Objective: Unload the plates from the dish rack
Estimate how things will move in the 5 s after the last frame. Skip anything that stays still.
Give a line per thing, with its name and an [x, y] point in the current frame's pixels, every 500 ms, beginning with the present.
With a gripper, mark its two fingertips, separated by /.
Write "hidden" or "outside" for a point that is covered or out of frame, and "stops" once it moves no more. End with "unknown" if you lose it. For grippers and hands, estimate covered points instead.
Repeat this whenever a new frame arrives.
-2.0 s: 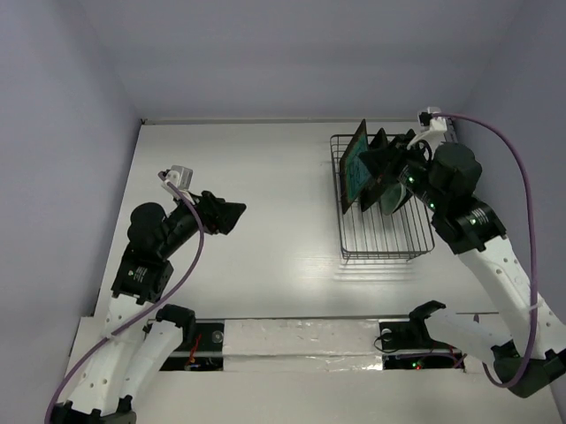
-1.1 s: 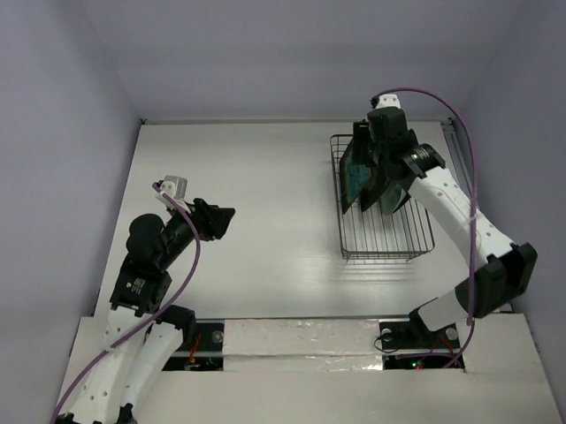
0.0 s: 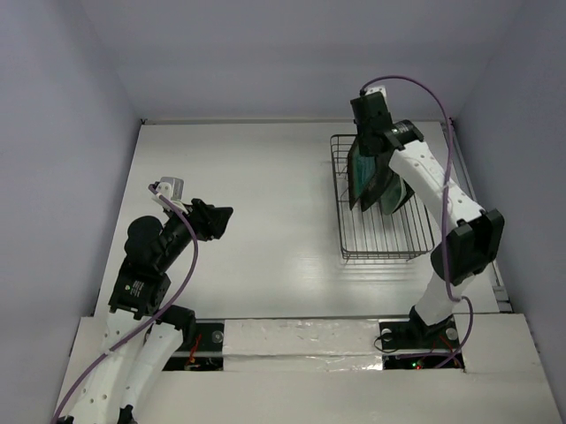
teal square plate with brown rim: [362, 164] [316, 166] [259, 174] [232, 184] [229, 191] stops
black floral square plate: [374, 170] [374, 170] [374, 170] [374, 170] [374, 170] [374, 170] [374, 170] [374, 169] [374, 168] [345, 148] [311, 127]
right gripper: [362, 154]/[367, 155] [323, 157]/[327, 160] [274, 167]/[277, 173] [248, 177]/[254, 182] [240, 184]/[253, 189] [264, 168]/[271, 176] [336, 158]/[346, 164] [376, 158]/[387, 161] [374, 162]/[379, 163] [357, 147]/[361, 150] [336, 130]/[340, 137]

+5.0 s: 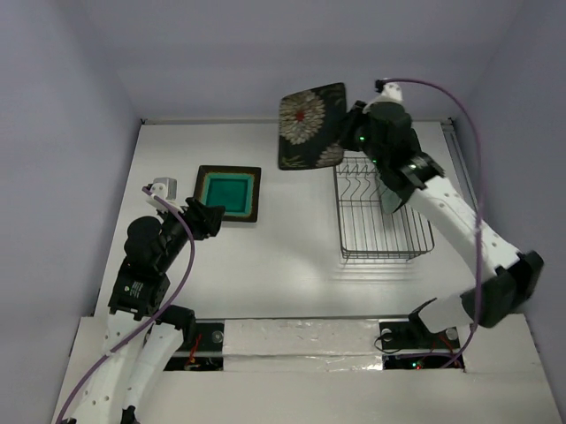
black floral square plate: [312, 126] [246, 168] [225, 183] [227, 186] [228, 191] stops
pale green rectangular plate: [391, 178] [391, 178] [391, 178] [391, 178] [391, 178] [391, 178] [391, 178] [391, 178] [391, 177] [395, 170] [362, 154]
right gripper: [337, 130]/[341, 137] [268, 167]/[272, 173] [245, 184]/[249, 189] [247, 183]/[251, 189] [234, 190]/[250, 195] [244, 184]/[257, 192] [363, 162]/[377, 168] [383, 171]/[398, 173] [387, 173]/[396, 174] [394, 168]/[399, 169] [374, 164]/[379, 167]

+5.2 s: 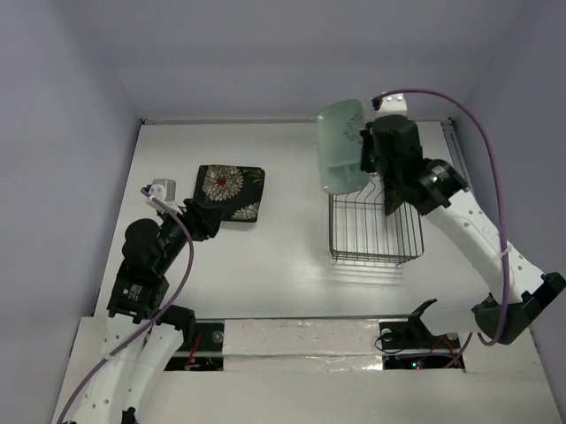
pale green rectangular plate: [343, 147] [288, 213] [265, 266] stops
black floral square plate: [401, 174] [401, 174] [401, 174] [401, 174] [401, 174] [401, 174] [405, 172] [410, 169] [367, 164] [288, 177] [227, 186]
right gripper: [362, 163]/[367, 168] [306, 209]/[311, 215] [280, 252]/[286, 257] [315, 220]/[324, 225] [355, 183]/[368, 189] [396, 159]/[410, 164] [407, 159]/[417, 161] [413, 158]/[418, 160] [374, 156]/[379, 160] [304, 171]/[308, 175] [250, 181]/[254, 186]

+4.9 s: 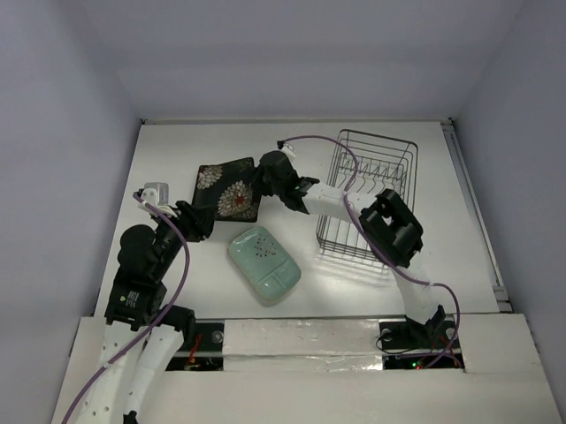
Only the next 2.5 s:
right gripper: [249, 182]/[253, 187] [252, 178]/[256, 184] [247, 177]/[254, 186] [239, 177]/[255, 186] [241, 184]/[256, 189] [302, 154]/[306, 172]

